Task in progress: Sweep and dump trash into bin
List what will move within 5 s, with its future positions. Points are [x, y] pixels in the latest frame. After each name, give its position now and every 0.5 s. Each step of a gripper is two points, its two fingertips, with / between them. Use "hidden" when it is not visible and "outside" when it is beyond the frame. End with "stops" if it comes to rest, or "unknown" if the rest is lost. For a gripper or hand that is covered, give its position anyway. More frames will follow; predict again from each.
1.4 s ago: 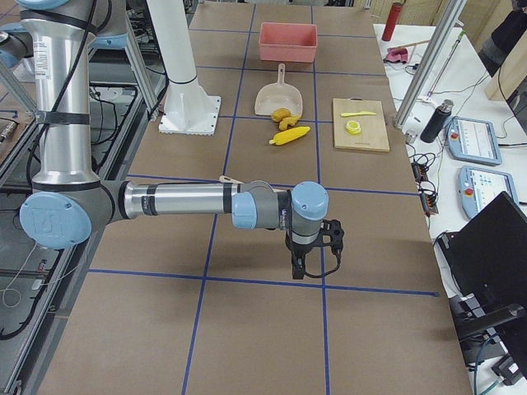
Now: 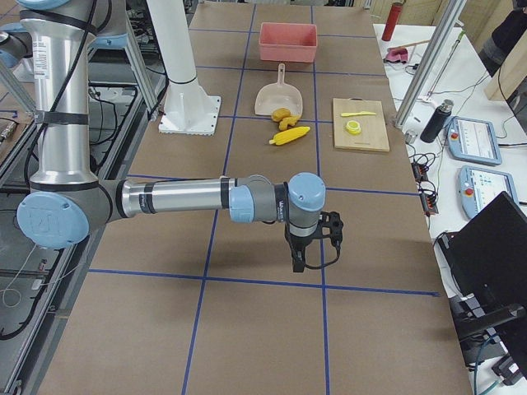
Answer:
beige hand brush with black bristles: [258, 192] [258, 192] [258, 192] [258, 192] [258, 192] [260, 189] [263, 183] [267, 178] [278, 164] [287, 149] [282, 143]
robot's left gripper: outside/[289, 5] outside/[291, 4] outside/[295, 5] [305, 14]/[297, 20] [296, 39]/[283, 42] [282, 61]/[266, 61] [278, 70]/[262, 69] [282, 67]/[266, 67] [285, 69]/[269, 69] [289, 76]/[273, 76] [287, 79]/[271, 79]
robot's right gripper: [298, 206]/[297, 231] [278, 174]/[277, 195] [255, 174]/[254, 194] [241, 172]/[238, 190] [235, 180]/[233, 198] [235, 183]/[233, 195] [236, 183]/[235, 189] [240, 178]/[240, 183] [256, 169]/[258, 173] [268, 155]/[271, 157] [260, 147]/[262, 150]

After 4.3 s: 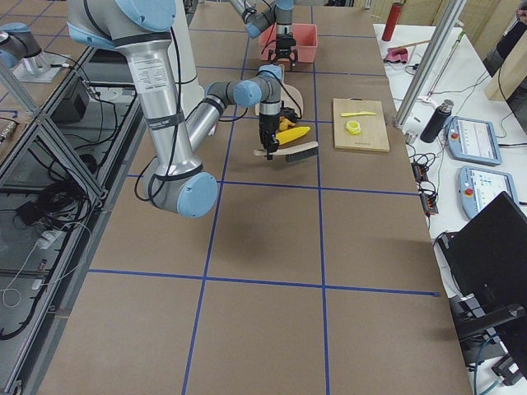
beige hand brush with black bristles: [288, 151] [283, 145] [281, 137] [279, 130] [276, 122] [273, 116] [269, 109] [270, 106] [275, 105] [280, 105] [292, 113]
yellow toy corn cob: [290, 136] [290, 134] [287, 128] [284, 122] [281, 116] [277, 109] [274, 103] [273, 101] [274, 103] [275, 105] [280, 102]
brown toy potato: [281, 114] [281, 114] [277, 112] [274, 108] [270, 105] [267, 100] [265, 95] hidden hidden hidden hidden
tan toy ginger root: [289, 122] [289, 122] [288, 118] [287, 114] [286, 109] [286, 104] [285, 99] [286, 97] [288, 96] stops
robot's right gripper: [266, 158]/[268, 161] [265, 149]/[268, 151] [251, 145]/[254, 148] [254, 136]/[256, 139] [255, 126]/[257, 129] [248, 118]/[249, 121] [246, 107]/[246, 111] [249, 100]/[249, 104] [252, 102]/[251, 106] [254, 99]/[254, 104] [268, 110]/[267, 115]

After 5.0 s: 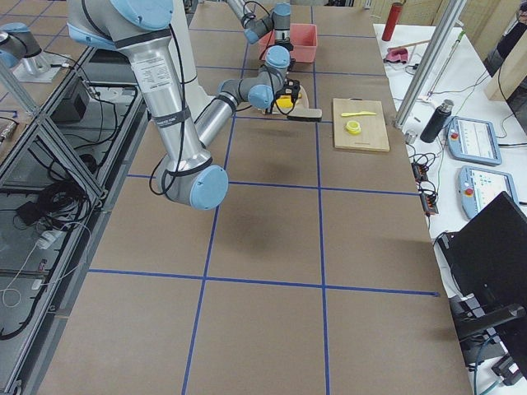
beige hand brush with black bristles: [293, 114] [287, 148] [281, 182] [275, 208] [271, 220] [272, 224] [272, 228] stops
beige dustpan: [285, 93] [286, 89] [288, 85] [292, 76] [297, 60] [295, 40] [292, 20] [289, 10] [285, 9] [283, 10] [280, 11]
yellow toy corn cob: [281, 102] [281, 99] [282, 96] [287, 87] [293, 70] [292, 50] [291, 29] [288, 19] [287, 22] [289, 32] [291, 42]
brown toy potato: hidden hidden hidden [278, 77] [283, 61] [280, 42] [278, 23] [276, 13] [277, 17] [283, 28] [288, 40]
tan toy ginger root: [291, 95] [292, 92] [293, 88] [297, 78] [301, 61] [296, 41] [291, 21] [287, 10] [286, 15] [291, 28] [296, 41]
robot's left gripper: [283, 82]/[277, 82] [282, 80]/[276, 80] [282, 78]/[275, 78] [289, 66]/[283, 67] [291, 43]/[285, 45] [285, 21]/[280, 22] [274, 8]/[270, 10] [269, 1]/[266, 3] outside stops
robot's right gripper: [269, 112]/[268, 117] [276, 146]/[276, 151] [265, 184]/[266, 189] [245, 207]/[245, 213] [246, 222]/[246, 228] [247, 227]/[247, 233] [247, 227]/[247, 233] [247, 227]/[247, 233] [248, 222]/[248, 236] [261, 210]/[262, 232] [290, 213]/[294, 237]

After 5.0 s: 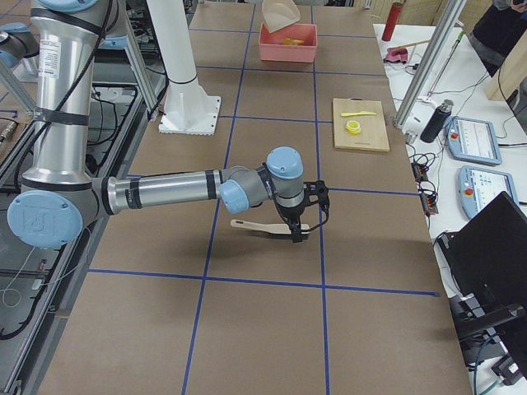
beige dustpan: [280, 11] [285, 17] [289, 25] [283, 44] [274, 77] [272, 89] [272, 95] stops
robot's left gripper: outside outside [279, 12]/[274, 13] [278, 40]/[272, 40] [276, 72]/[270, 71] [275, 83]/[269, 83] [276, 83]/[269, 83] [280, 81]/[268, 80] [290, 69]/[273, 70] [298, 44]/[283, 46] [294, 11]/[286, 16]
robot's right gripper: [292, 215]/[296, 239] [298, 226]/[304, 252] [291, 232]/[294, 260] [296, 228]/[299, 256] [296, 229]/[300, 256] [296, 230]/[300, 258] stops

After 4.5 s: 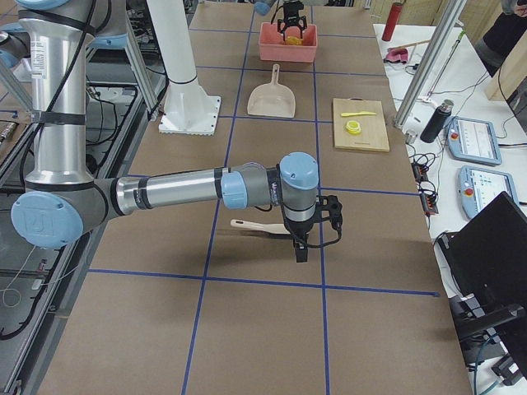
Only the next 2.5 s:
robot's left gripper: [298, 45]/[282, 47] [295, 12]/[285, 16] outside outside outside outside

